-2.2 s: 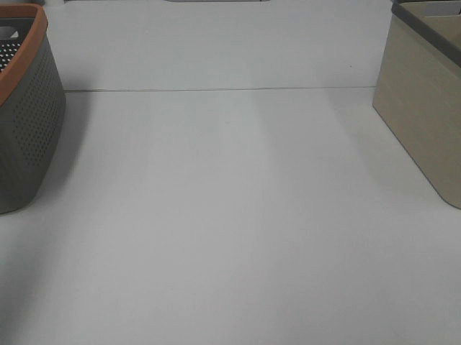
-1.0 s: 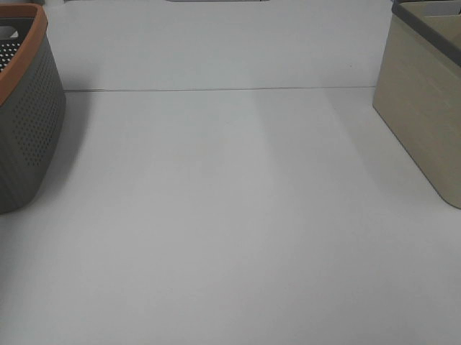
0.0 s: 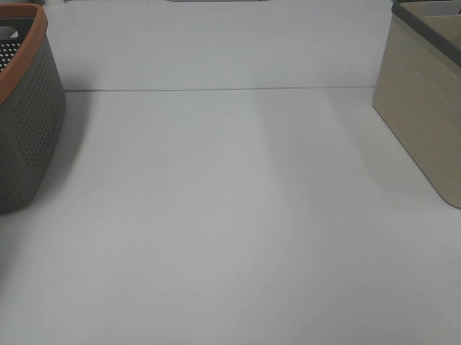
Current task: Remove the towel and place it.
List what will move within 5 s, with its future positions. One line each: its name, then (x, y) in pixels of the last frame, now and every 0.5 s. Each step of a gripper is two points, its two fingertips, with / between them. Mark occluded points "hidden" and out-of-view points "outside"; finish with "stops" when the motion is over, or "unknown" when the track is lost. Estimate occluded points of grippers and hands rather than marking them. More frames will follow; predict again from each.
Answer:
dark gray towel: hidden hidden hidden hidden hidden (8, 34) (16, 27) (92, 18) (148, 41) (166, 55) (191, 88)

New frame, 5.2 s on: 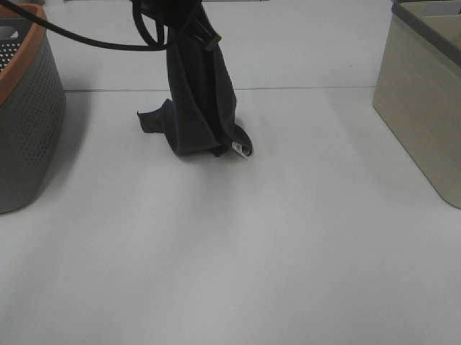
dark gray towel: (201, 101) (200, 95) (201, 100) (200, 102) (198, 105) (196, 107) (195, 107) (195, 107) (195, 107) (194, 99) (191, 82)
left gripper: (192, 34)/(196, 33) (185, 23)/(189, 21) (184, 34)/(188, 33) (184, 38)/(189, 37) (185, 41)/(189, 40) (183, 45)/(188, 44) (183, 46)/(187, 45) (183, 46)/(188, 45) (184, 46)/(188, 45) (184, 46)/(188, 45) outside
right gripper: outside outside (396, 133)/(432, 111) (324, 128)/(357, 101) (296, 132)/(324, 109) (271, 148)/(287, 131) (259, 152)/(269, 140) (255, 150)/(261, 141) (254, 144)/(258, 138) (258, 121)/(261, 115) (261, 101)/(266, 95)

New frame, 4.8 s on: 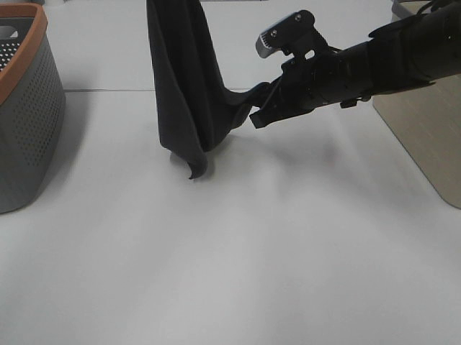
dark gray towel: (193, 84) (188, 79) (208, 70) (232, 63) (254, 51) (260, 50) (242, 97) (232, 142) (230, 156) (230, 166) (234, 174)
left gripper: outside outside outside outside outside (189, 9)/(189, 14) (169, 63)/(168, 68) (155, 136)/(154, 141) (155, 169)/(154, 174) (156, 192)/(154, 197) (159, 204)/(154, 222)
right gripper: (255, 99)/(259, 93) (271, 105)/(275, 99) outside outside outside (363, 24)/(366, 16) (339, 79)/(342, 72) (323, 148)/(325, 142) (322, 184)/(324, 178) (325, 205)/(327, 198) (327, 224)/(332, 202)

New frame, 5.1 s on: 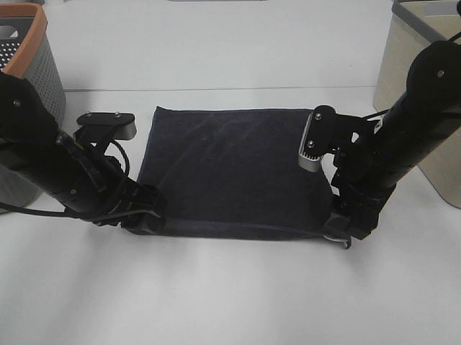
left gripper: (160, 206)/(154, 229) (172, 148)/(160, 141) (125, 29)/(77, 29) outside outside outside outside outside outside outside outside
right gripper: (328, 230)/(333, 203) (318, 150)/(337, 134) (300, 52)/(301, 23) outside outside (398, 51)/(457, 42) (424, 127)/(445, 85) outside outside outside outside

